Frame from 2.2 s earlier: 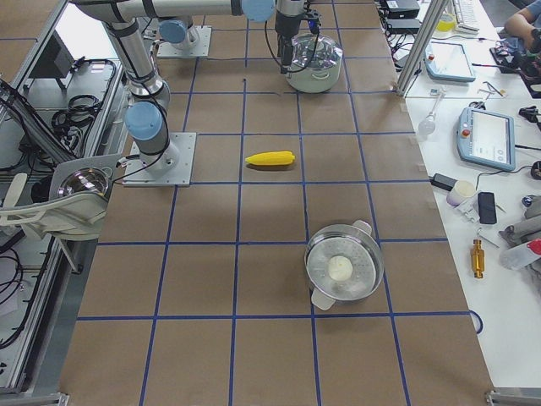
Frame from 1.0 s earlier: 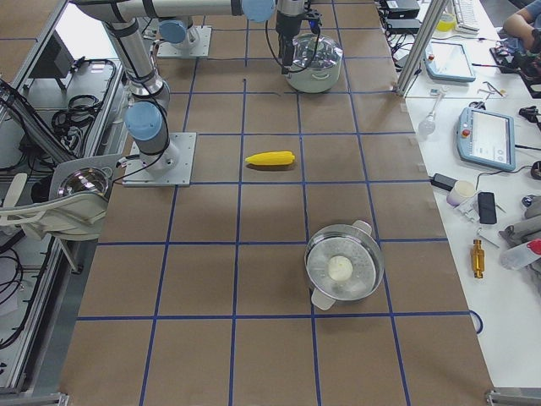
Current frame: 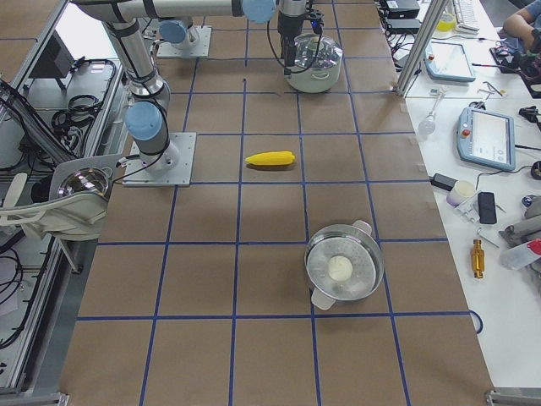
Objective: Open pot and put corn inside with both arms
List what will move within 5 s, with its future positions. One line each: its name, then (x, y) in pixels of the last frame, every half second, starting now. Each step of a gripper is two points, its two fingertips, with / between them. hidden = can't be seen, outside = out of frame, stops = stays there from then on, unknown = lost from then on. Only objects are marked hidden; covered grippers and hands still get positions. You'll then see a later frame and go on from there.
yellow corn cob: (270, 158) (270, 158) (270, 158) (270, 158) (270, 158) (274, 153) (283, 137) (292, 122) (300, 99) (303, 66) (310, 48)
glass pot lid: (314, 51) (314, 51) (314, 51) (314, 51) (314, 51) (314, 50) (314, 49) (315, 48) (315, 37) (315, 9) hidden
robot's left gripper: outside outside outside (318, 17)/(319, 28) (319, 33)/(321, 44) (317, 37)/(318, 48) (315, 41)/(316, 50) (314, 42)/(315, 48) (316, 30)/(316, 36) (314, 1)/(316, 6) (308, 3)/(310, 7)
robot's right gripper: (284, 60)/(287, 74) (286, 60)/(289, 75) (289, 84)/(288, 101) (289, 122)/(288, 139) (276, 141)/(277, 157) (274, 146)/(275, 162) (275, 154)/(276, 162) (293, 137)/(294, 145) (304, 96)/(304, 102) (308, 66)/(307, 72) (316, 47)/(315, 52)

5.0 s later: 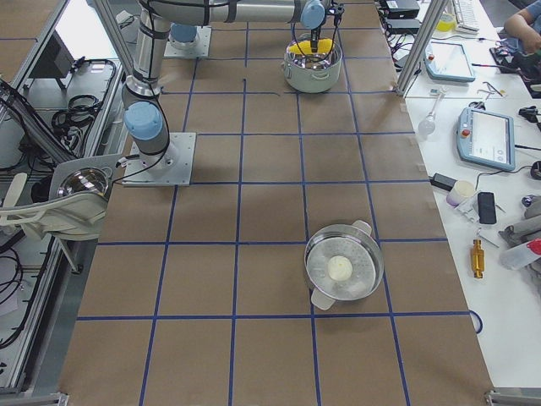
yellow corn cob: (310, 47) (316, 45) (313, 48) (314, 63) stops
robot's left gripper: (308, 4)/(310, 8) (306, 15)/(308, 19) (302, 20)/(303, 24) (299, 22)/(301, 26) (298, 21)/(299, 26) (298, 20)/(299, 26) (301, 7)/(303, 15) outside outside outside outside
robot's right gripper: (316, 46)/(315, 52) (317, 44)/(317, 49) (314, 47)/(315, 55) (315, 41)/(317, 54) (319, 41)/(320, 55) (307, 57)/(307, 73) (286, 62)/(286, 78) (279, 58)/(279, 75) stops

